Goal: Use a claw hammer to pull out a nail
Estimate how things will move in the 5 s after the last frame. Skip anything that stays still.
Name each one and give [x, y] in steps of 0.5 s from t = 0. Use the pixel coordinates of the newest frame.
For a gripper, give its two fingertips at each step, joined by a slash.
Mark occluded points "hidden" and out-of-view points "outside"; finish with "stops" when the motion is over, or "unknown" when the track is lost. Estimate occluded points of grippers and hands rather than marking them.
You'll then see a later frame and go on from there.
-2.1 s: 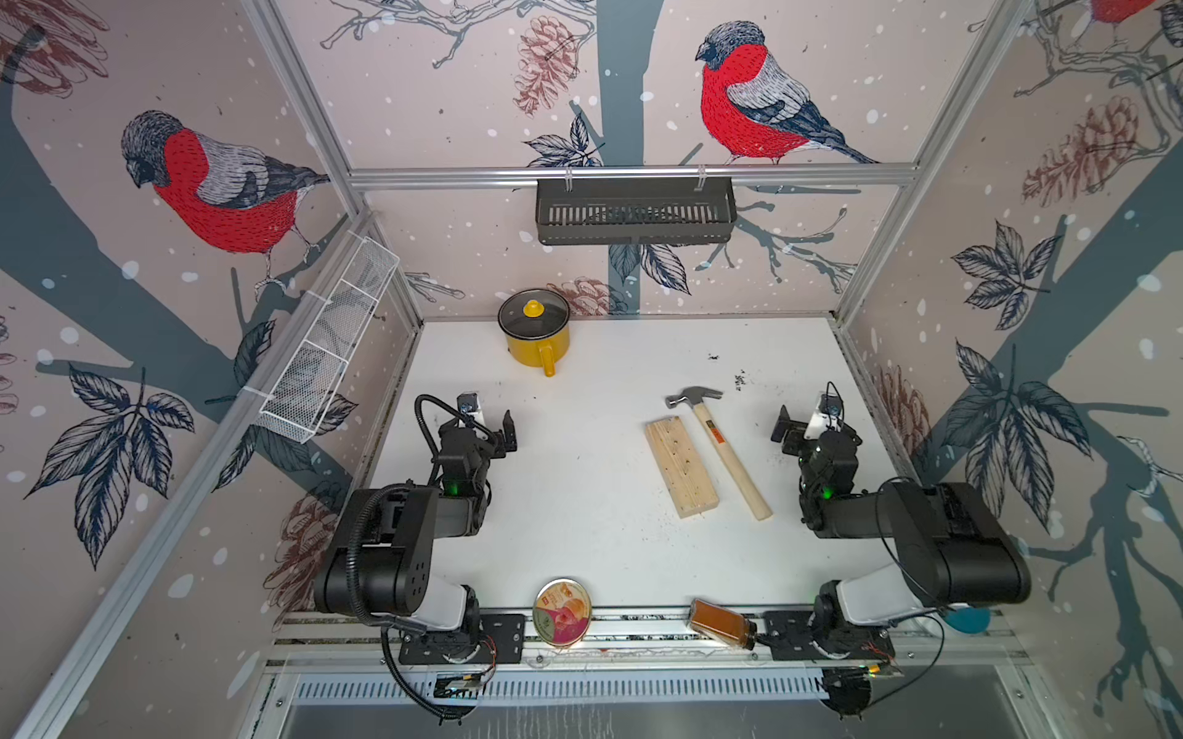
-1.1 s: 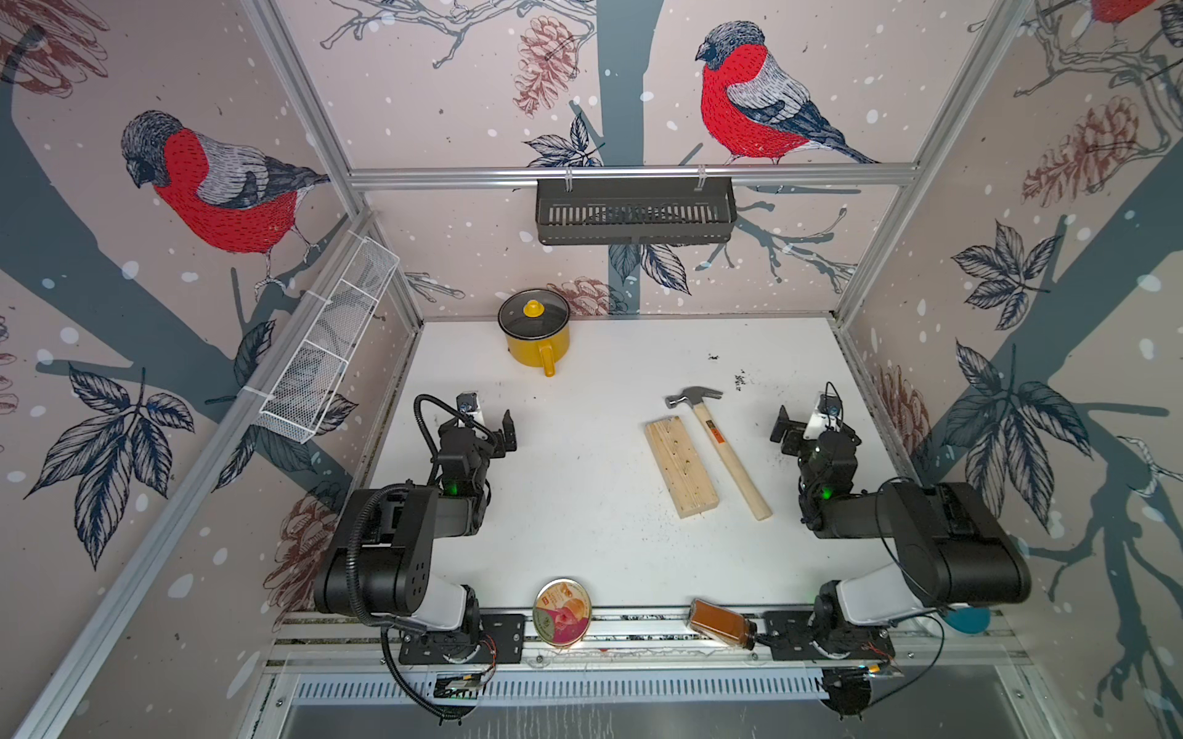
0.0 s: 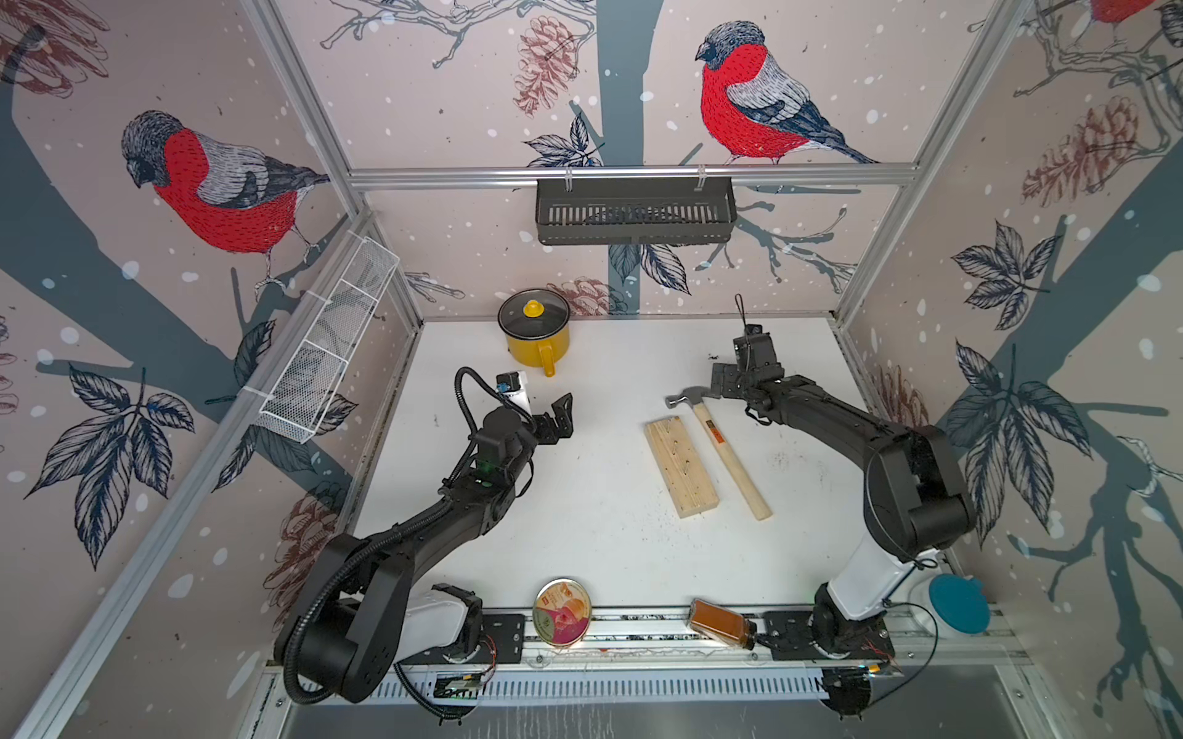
claw hammer with wooden handle: [721, 447] [721, 447] [721, 447] [721, 447] [721, 447] [721, 449] [724, 448] [727, 442] [717, 443] [707, 455] [698, 468]
robot's left gripper: [530, 398]/[570, 396] [556, 404]/[589, 403] [558, 405]/[589, 403] [559, 406]/[590, 404] [560, 407]/[590, 405] [560, 408]/[590, 405] [560, 407]/[589, 405] [565, 407]/[592, 404] [576, 408]/[599, 405] [592, 411]/[608, 407] [621, 406]/[634, 409]
robot's right gripper: [718, 376]/[762, 379] [688, 398]/[727, 395] [687, 408]/[717, 406] [689, 408]/[712, 406] [686, 408]/[706, 405] [687, 407]/[702, 405] [700, 406]/[711, 403] [699, 385]/[712, 382] [687, 393]/[700, 387] [671, 411]/[683, 403] [654, 434]/[664, 424]

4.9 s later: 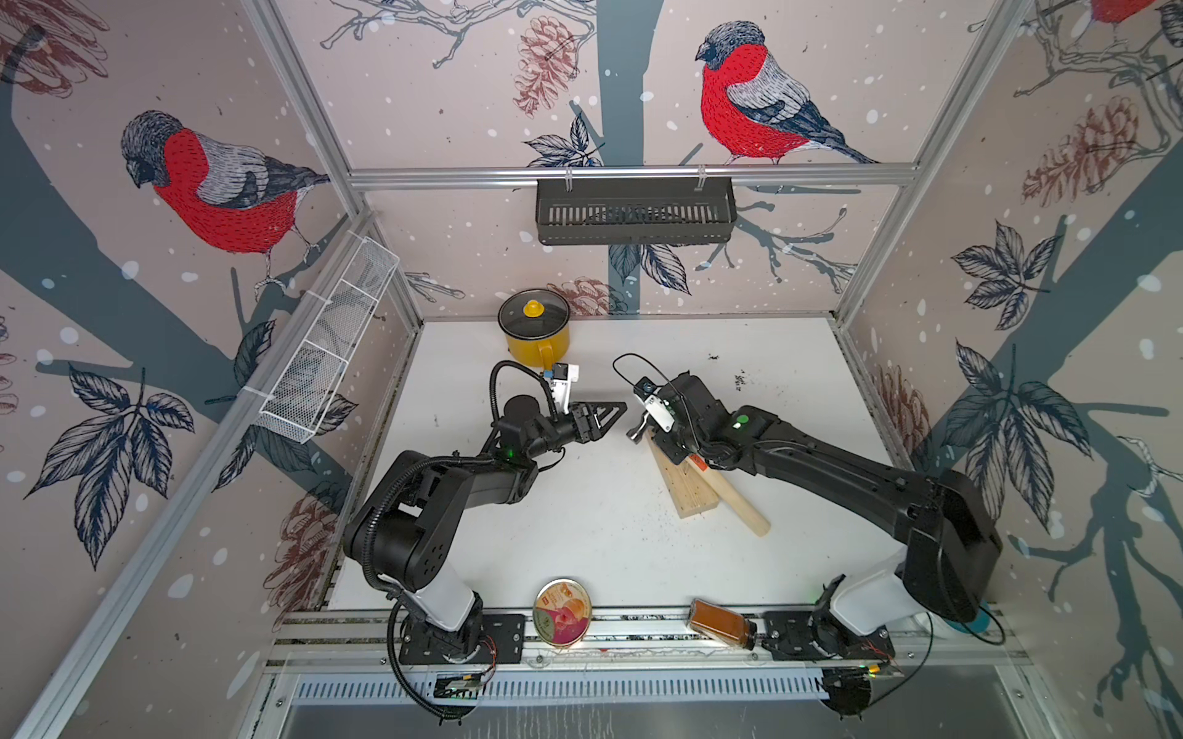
claw hammer with wooden handle: [699, 467] [697, 471] [695, 469] [697, 471] [701, 470] [702, 468] [699, 469] [699, 465] [688, 424] [685, 383] [694, 359]
robot's left gripper: [613, 406]/[626, 406] [634, 412]/[647, 416] [646, 420]/[657, 425] [655, 424]/[662, 428] [663, 429]/[671, 433] [668, 432]/[672, 435] [657, 428]/[660, 429] [647, 421]/[650, 421] [640, 402]/[641, 400] [635, 369]/[635, 366] [631, 353]/[631, 349]
robot's right gripper: [657, 431]/[667, 421] [653, 437]/[662, 427] [650, 439]/[660, 427] [654, 441]/[663, 429] [662, 444]/[670, 432] [664, 445]/[672, 432] [652, 443]/[669, 421] [659, 434]/[688, 406] [701, 400]/[739, 388] [696, 398]/[719, 397] [699, 379]/[709, 384]

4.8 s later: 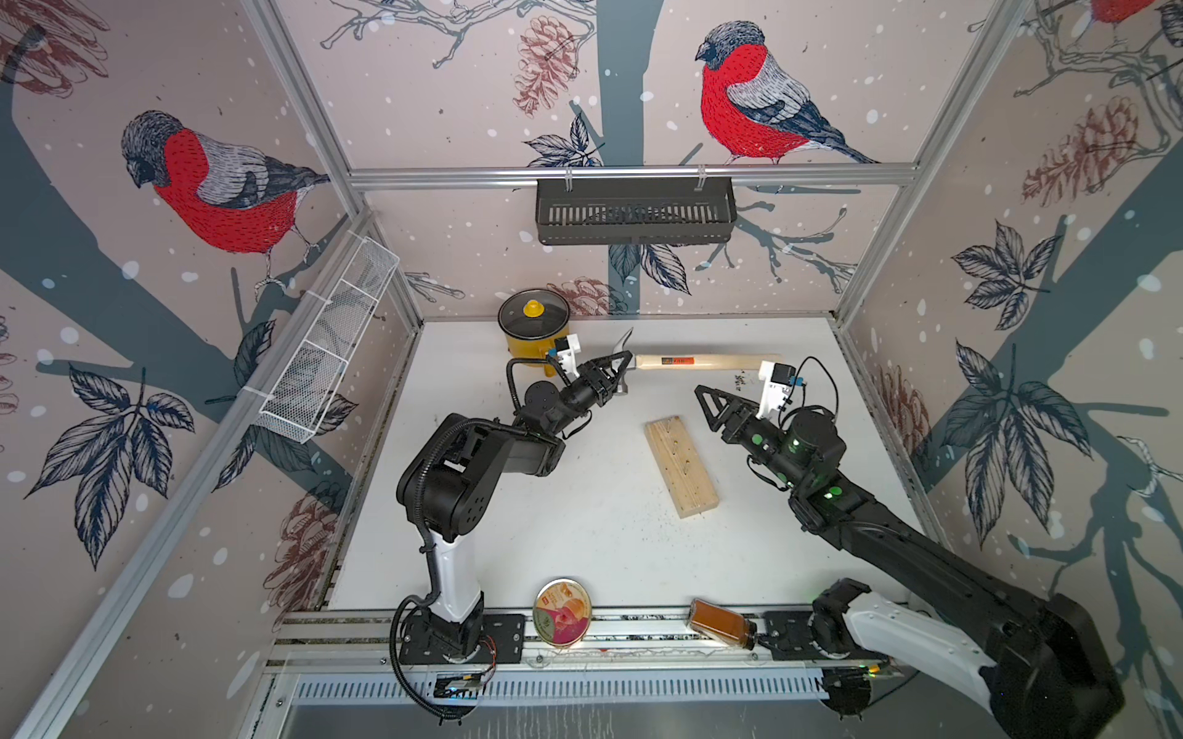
robot's left gripper: [630, 357]/[630, 353] [634, 354]/[634, 350] [633, 353]/[633, 349] [631, 355]/[631, 351] [629, 357]/[629, 353] [626, 356]/[625, 351] [625, 355]/[625, 350] [626, 357]/[626, 353] [632, 366]/[631, 362] [638, 378]/[638, 373] [641, 381]/[641, 377]
robot's right gripper: [698, 388]/[712, 392] [696, 371]/[701, 376] [684, 369]/[686, 374] [675, 363]/[674, 366] [673, 360]/[672, 363] [670, 361]/[667, 367] [668, 357]/[665, 363] [668, 347]/[665, 352] [666, 339]/[663, 345] stops

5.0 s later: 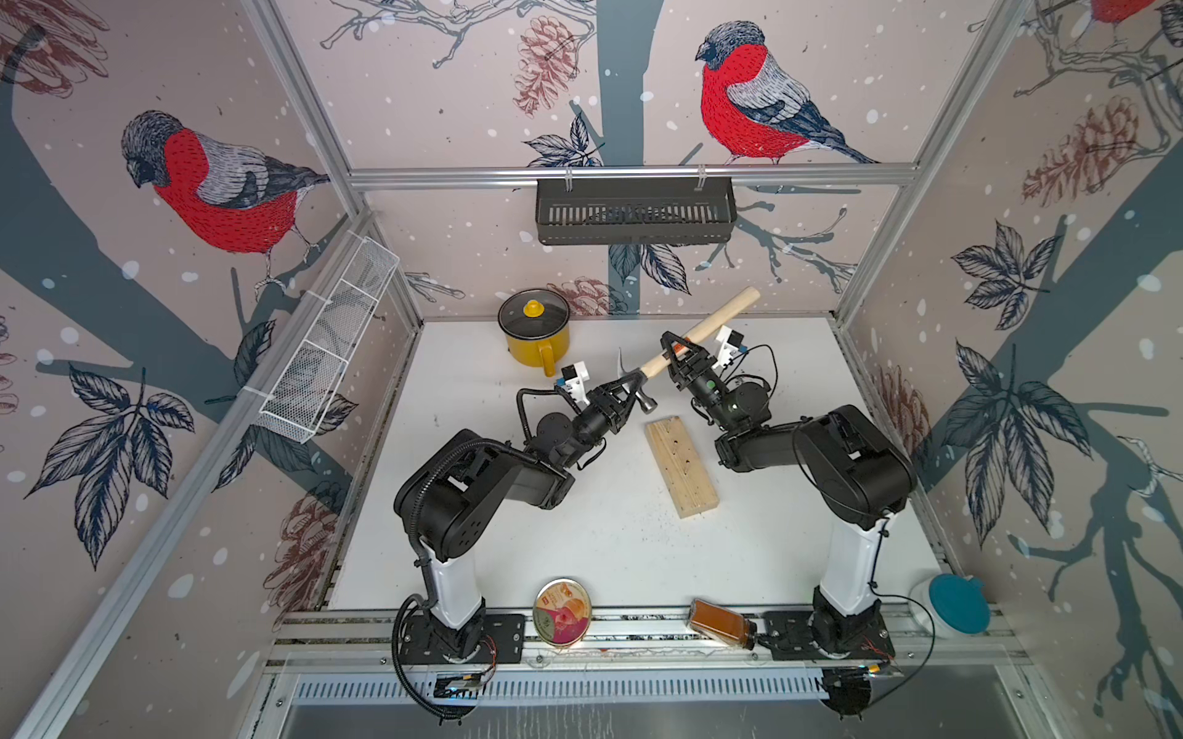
claw hammer with wooden handle: [688, 342] [691, 342] [698, 338] [709, 331] [709, 341] [706, 365] [710, 385] [713, 401] [715, 412] [714, 422] [718, 429]
robot's left gripper: [641, 381]/[641, 377] [644, 385]/[644, 381] [644, 388]/[644, 378] [613, 376]/[621, 368] [599, 386]/[613, 380] [604, 406]/[618, 401] [609, 419]/[620, 415] [626, 429]/[637, 428] [640, 437]/[652, 436] [647, 443]/[659, 442] [649, 447]/[662, 447]
robot's right gripper: [664, 334]/[662, 338] [667, 337]/[666, 341] [676, 331]/[675, 334] [686, 324]/[686, 327] [679, 340]/[683, 341] [680, 372]/[689, 370] [689, 393]/[699, 390] [695, 407]/[706, 404] [700, 420]/[711, 417] [697, 433]/[708, 429] [703, 440]/[714, 436]

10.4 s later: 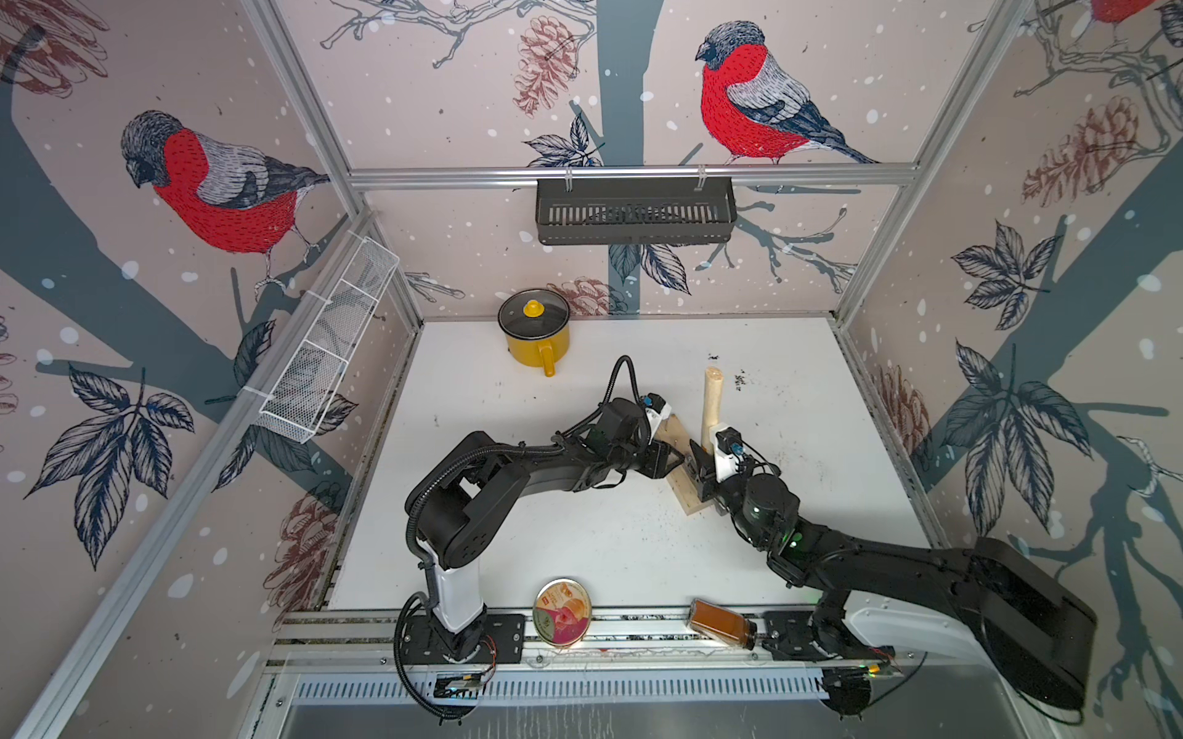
robot's right gripper: [691, 441]/[701, 437] [689, 441]/[699, 436] [689, 441]/[699, 436] [687, 439]/[698, 435] [683, 434]/[699, 427] [680, 421]/[702, 412] [681, 395]/[703, 386] stops

